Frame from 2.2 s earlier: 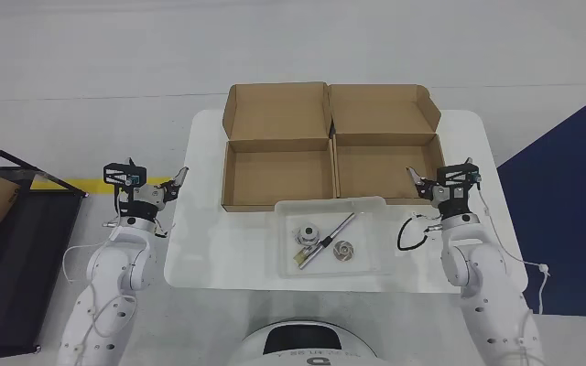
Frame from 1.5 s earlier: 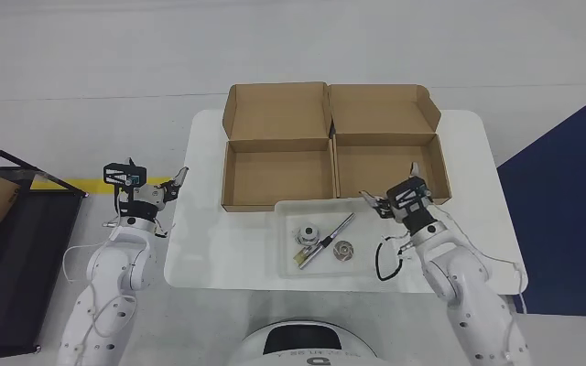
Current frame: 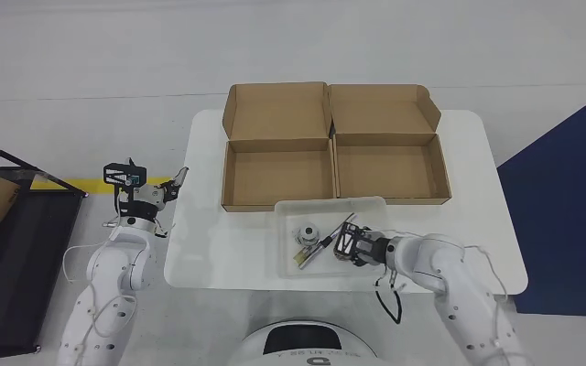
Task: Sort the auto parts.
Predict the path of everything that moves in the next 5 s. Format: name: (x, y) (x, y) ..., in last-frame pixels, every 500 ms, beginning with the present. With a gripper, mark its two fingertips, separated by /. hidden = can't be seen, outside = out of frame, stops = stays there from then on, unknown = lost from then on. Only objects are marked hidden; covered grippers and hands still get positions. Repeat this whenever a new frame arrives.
short metal flange hub: (343, 251) hidden hidden hidden (340, 222) (345, 212) (356, 196) (391, 162) (441, 135) (446, 131) (440, 137)
right gripper: (335, 257)/(349, 230) (336, 258)/(346, 236) (337, 255)/(344, 239) (337, 243)/(343, 228) (338, 230)/(342, 216) (343, 218)/(349, 205) (355, 201)/(361, 190) (391, 165)/(398, 155) (430, 141)/(450, 133) (439, 137)/(455, 128) (439, 141)/(449, 135)

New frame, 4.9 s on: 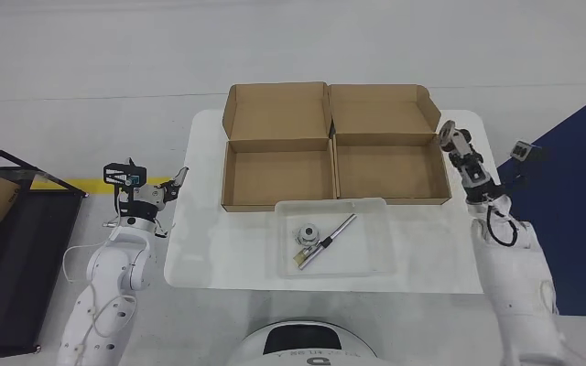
short metal flange hub: (447, 134) (412, 150) (406, 160) (400, 170) (396, 177) stops
left gripper: (130, 158)/(187, 168) (130, 158)/(187, 168) (130, 158)/(187, 168) (130, 158)/(187, 168) (145, 160)/(199, 175) (182, 165)/(229, 191) (219, 169)/(259, 207) (284, 202)/(302, 246) (312, 220)/(320, 260) (310, 224)/(322, 255) (306, 228)/(316, 246)
right gripper: (446, 138)/(457, 132) (410, 154)/(418, 146) (404, 158)/(422, 147) (397, 163)/(425, 147) (396, 167)/(430, 149) (404, 171)/(437, 152) (411, 175)/(444, 155) stops

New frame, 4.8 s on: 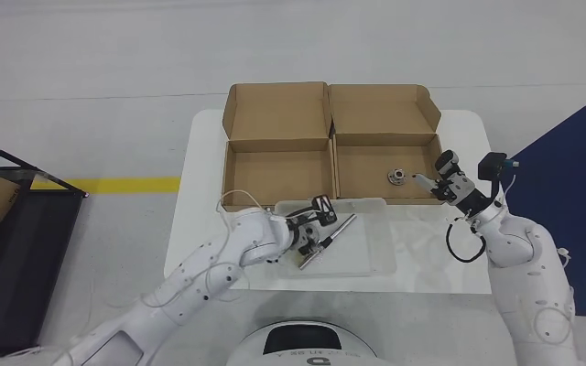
flanged metal cylinder: (308, 234) (308, 234) (317, 221) (308, 209) (309, 171) (310, 146) (310, 141) (318, 160) (321, 172) (324, 168) (336, 180)
left gripper: (307, 227)/(317, 248) (306, 229)/(314, 242) (317, 211)/(323, 228) (309, 200)/(313, 216) (306, 163)/(309, 175) (301, 136)/(309, 156) (300, 131)/(309, 150) (312, 149)/(320, 168) (318, 162)/(325, 178) (321, 160)/(328, 173) (334, 173)/(339, 181)
right gripper: (413, 176)/(446, 156) (413, 176)/(446, 156) (413, 176)/(446, 156) (413, 176)/(446, 156) (413, 176)/(446, 156) (413, 176)/(446, 156) (413, 176)/(446, 156) (413, 176)/(446, 156) (413, 176)/(446, 156) (391, 195)/(427, 157) (354, 212)/(396, 163)

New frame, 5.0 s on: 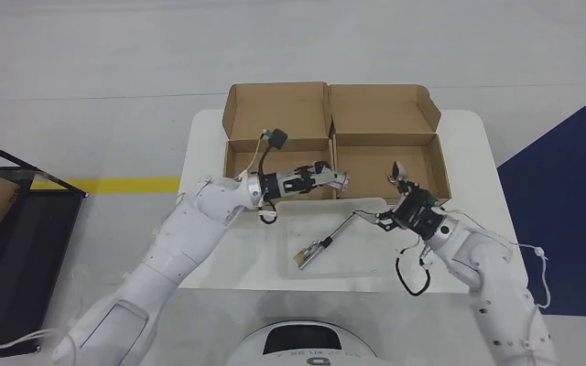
flanged metal cylinder: (336, 180) (342, 188) (345, 190) (350, 189) (379, 174) (391, 164) (381, 166) (371, 169) stops
left gripper: (334, 173)/(339, 181) (340, 181)/(345, 188) (341, 182)/(347, 190) (342, 180)/(347, 189) (322, 170)/(330, 186) (304, 173)/(316, 197) (301, 178)/(313, 205) (301, 178)/(313, 205) (295, 180)/(313, 211) (298, 192)/(318, 223) (312, 211)/(326, 237)
right gripper: (354, 212)/(396, 163) (337, 216)/(376, 164) (342, 207)/(361, 171) (348, 199)/(356, 175) (373, 182)/(387, 164) (384, 170)/(399, 156) (382, 168)/(400, 153) (381, 166)/(409, 148) (406, 168)/(450, 144) (425, 171)/(479, 143) (429, 171)/(484, 143)

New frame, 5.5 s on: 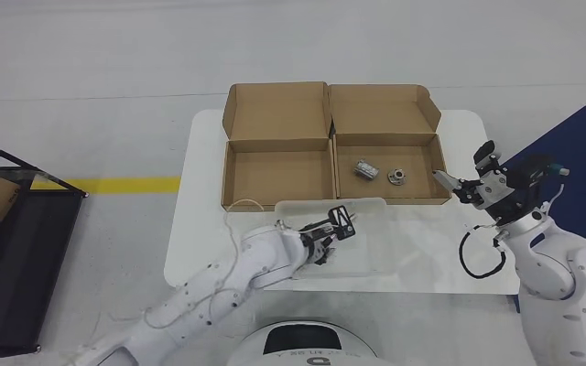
long steel rod: (327, 242) (327, 242) (327, 241) (328, 239) (328, 240) (330, 238) (338, 223) (329, 204) (325, 200) (321, 189) (307, 170)
left gripper: (325, 230)/(334, 251) (324, 233)/(334, 251) (325, 234)/(334, 249) (326, 233)/(334, 244) (326, 233)/(334, 246) (327, 233)/(333, 242) (335, 219)/(341, 225) (328, 202)/(331, 209) (324, 199)/(326, 206) (322, 185)/(324, 192) (308, 164)/(312, 172)

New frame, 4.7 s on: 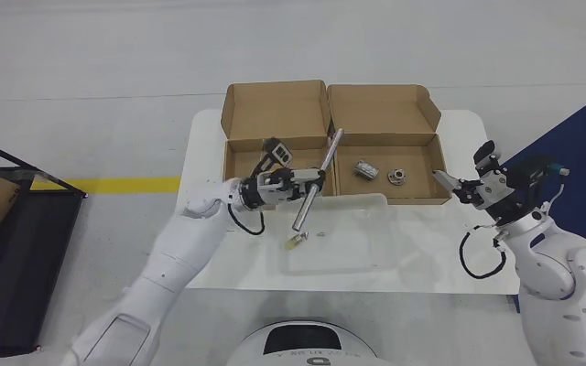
long steel rod: (318, 180) (300, 163) (310, 170) (327, 184) (335, 190) (337, 192) (340, 193) (341, 195) (342, 196) (342, 198) (378, 163)
left gripper: (320, 174)/(322, 181) (300, 157)/(305, 165) (309, 165)/(314, 172) (326, 179)/(329, 185) (335, 186)/(337, 192) (338, 188)/(340, 194) (340, 190)/(342, 196) (342, 192)/(344, 197) (343, 192)/(344, 198) (343, 191)/(345, 200) (324, 183)/(325, 193)
right gripper: (433, 172)/(490, 143) (433, 172)/(490, 143) (426, 173)/(481, 143) (417, 175)/(469, 143) (402, 174)/(443, 146) (382, 170)/(409, 150) (361, 167)/(374, 153) (350, 169)/(356, 159) (346, 173)/(352, 166) (348, 175)/(353, 168) (390, 144)/(394, 149)

